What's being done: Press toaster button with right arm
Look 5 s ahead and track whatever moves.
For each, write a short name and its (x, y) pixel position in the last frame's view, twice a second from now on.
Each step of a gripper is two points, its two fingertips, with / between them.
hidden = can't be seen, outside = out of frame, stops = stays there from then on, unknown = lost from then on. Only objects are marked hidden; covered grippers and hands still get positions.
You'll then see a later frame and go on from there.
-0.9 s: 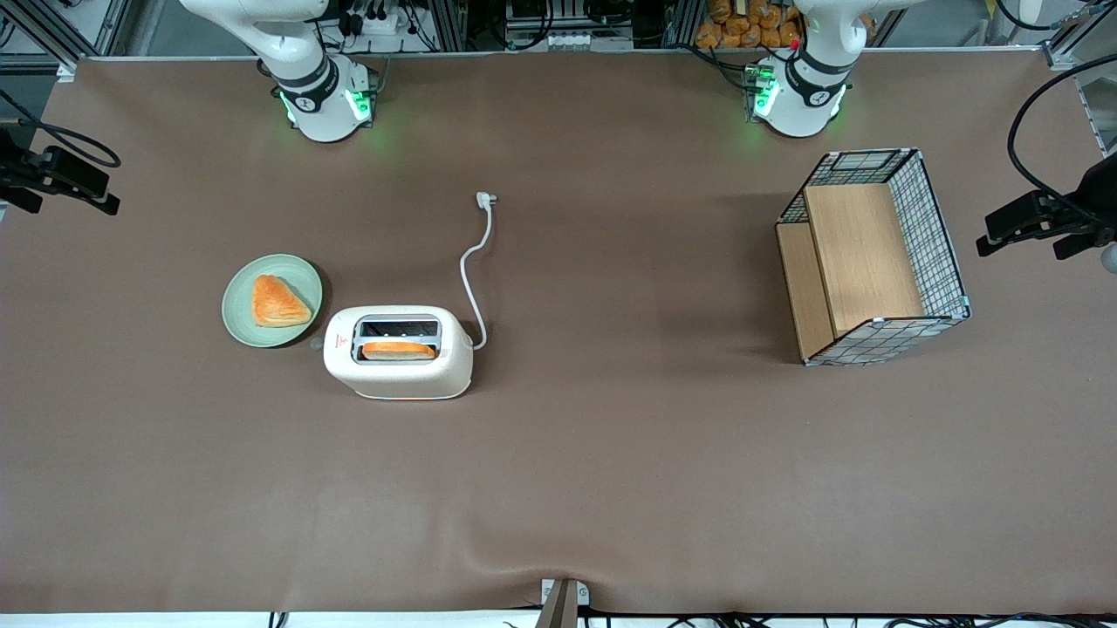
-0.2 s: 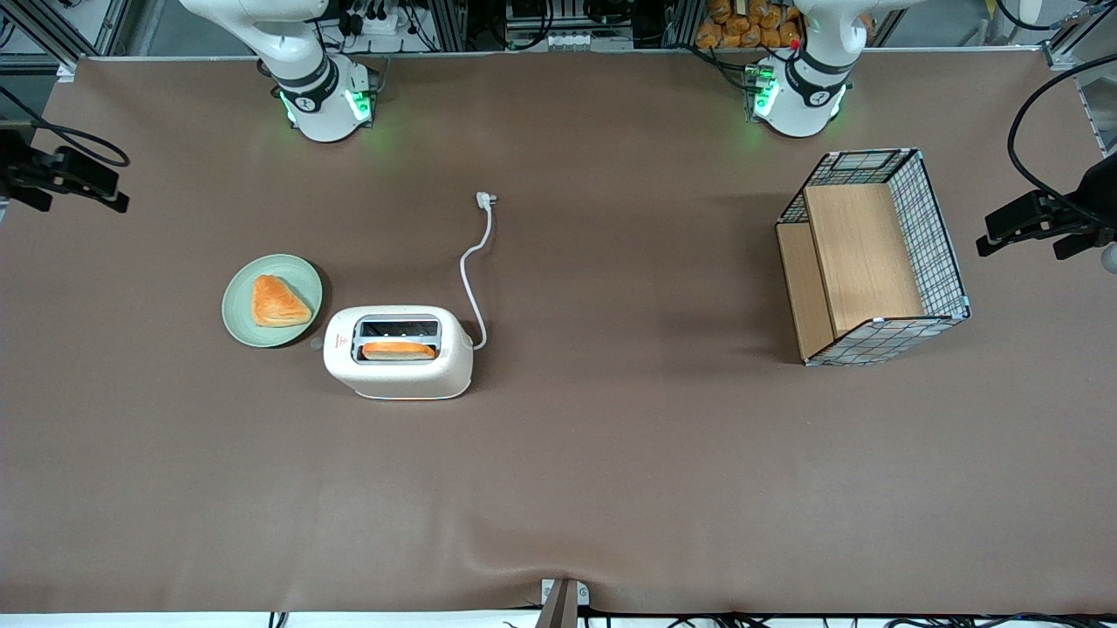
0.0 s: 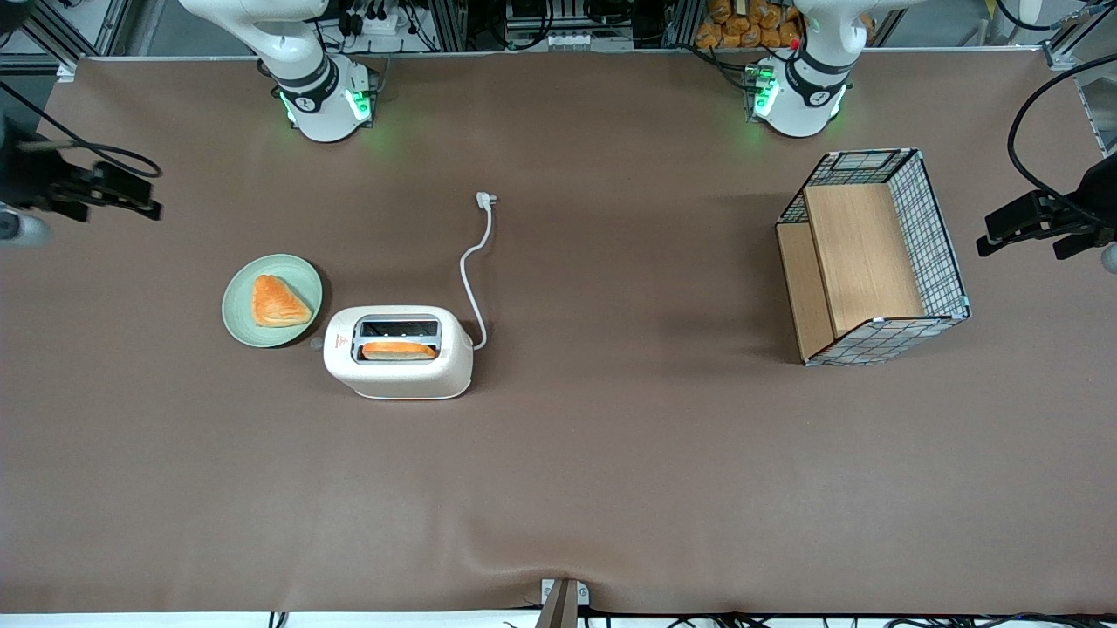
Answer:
gripper: (89, 215)/(156, 213) (191, 258)/(240, 252) (282, 311)/(288, 311) (310, 332)/(310, 332) (320, 336)/(320, 336) (328, 343)/(328, 343) (328, 346)/(329, 346) (328, 350)/(328, 350) (279, 354)/(291, 353) (183, 343)/(232, 334) (141, 314)/(197, 304)

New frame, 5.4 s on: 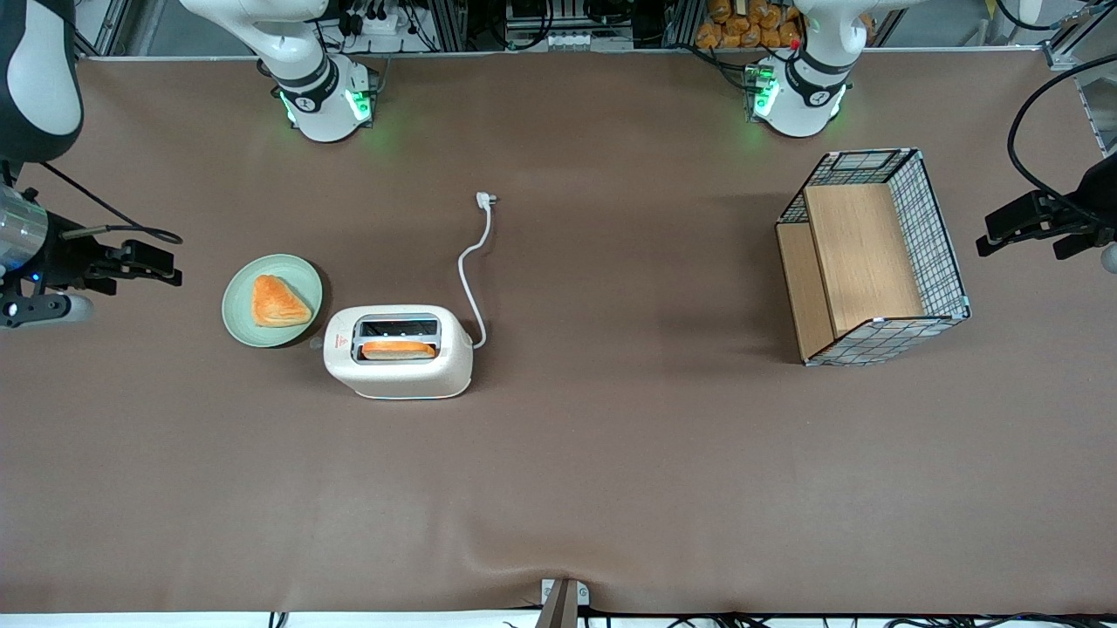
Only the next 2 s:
gripper: (119, 289)/(178, 280) (110, 276)/(170, 268) (88, 244)/(152, 240) stops

